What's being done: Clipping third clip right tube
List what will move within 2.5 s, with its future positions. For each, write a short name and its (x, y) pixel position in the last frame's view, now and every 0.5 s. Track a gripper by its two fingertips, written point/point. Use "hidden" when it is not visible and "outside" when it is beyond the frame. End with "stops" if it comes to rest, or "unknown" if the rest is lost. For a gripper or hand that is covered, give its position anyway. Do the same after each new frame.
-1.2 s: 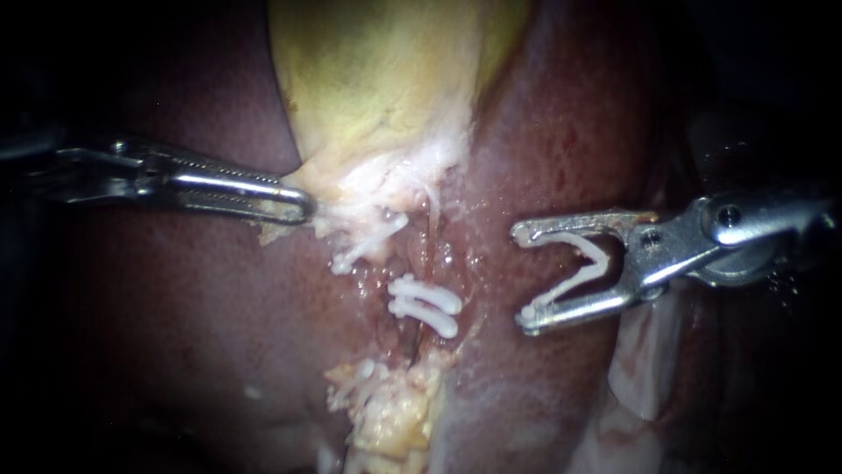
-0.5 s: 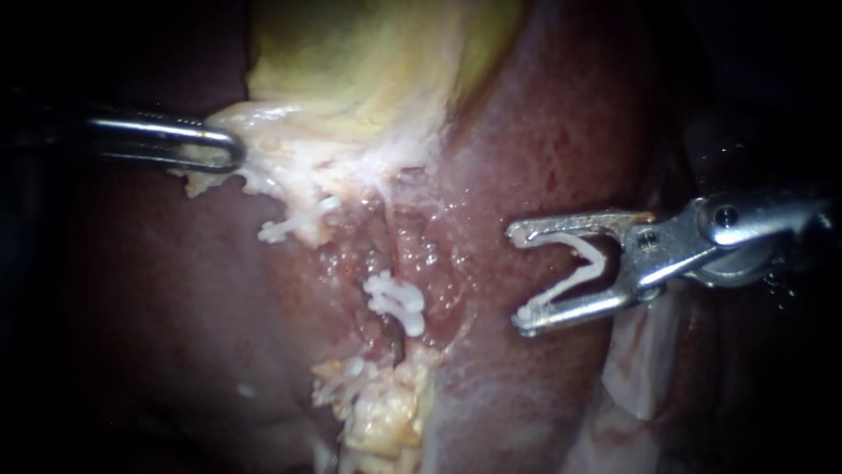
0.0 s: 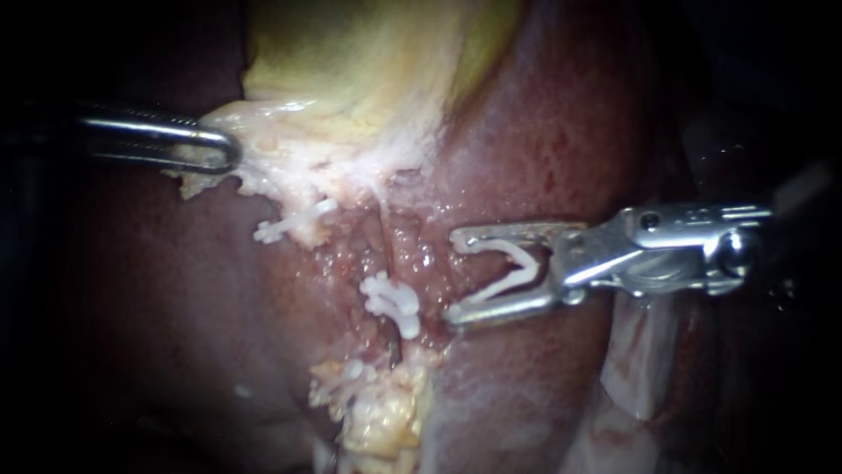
white surgical clip: (499, 274) (452, 272) (413, 269) (393, 261) (387, 237) (378, 214)
right gripper: (451, 238)/(446, 319) (408, 240)/(399, 313) (370, 240)/(360, 306) (345, 233)/(341, 297) (333, 210)/(335, 271) (320, 198)/(322, 232)

